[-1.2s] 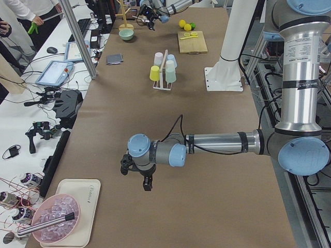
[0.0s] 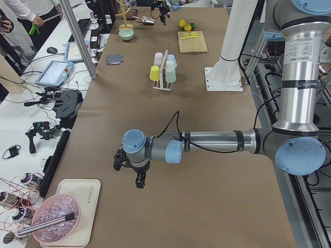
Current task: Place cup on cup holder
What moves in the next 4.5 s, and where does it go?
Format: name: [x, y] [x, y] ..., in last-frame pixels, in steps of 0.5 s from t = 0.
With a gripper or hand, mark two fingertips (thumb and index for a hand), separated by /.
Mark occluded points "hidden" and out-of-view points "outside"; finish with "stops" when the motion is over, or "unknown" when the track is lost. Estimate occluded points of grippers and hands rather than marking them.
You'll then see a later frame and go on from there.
green-handled reacher tool: [54, 17] [54, 16] [53, 16] [52, 16] [52, 16] [51, 16] [51, 16] [49, 17] [47, 18] [45, 19]
hand on the left: [43, 22]/[40, 26] [44, 21]/[41, 25] [42, 22]/[40, 27] [41, 24]/[40, 29] [41, 24]/[40, 29] [40, 24]/[40, 29] [40, 24]/[39, 29] [38, 26]/[37, 31] [34, 28]/[34, 34] [33, 30]/[32, 36]
robot's right gripper: [168, 18]/[165, 24] [169, 17]/[167, 20] [168, 16]/[167, 15] [167, 12]/[167, 8] [167, 9]/[166, 4] stops

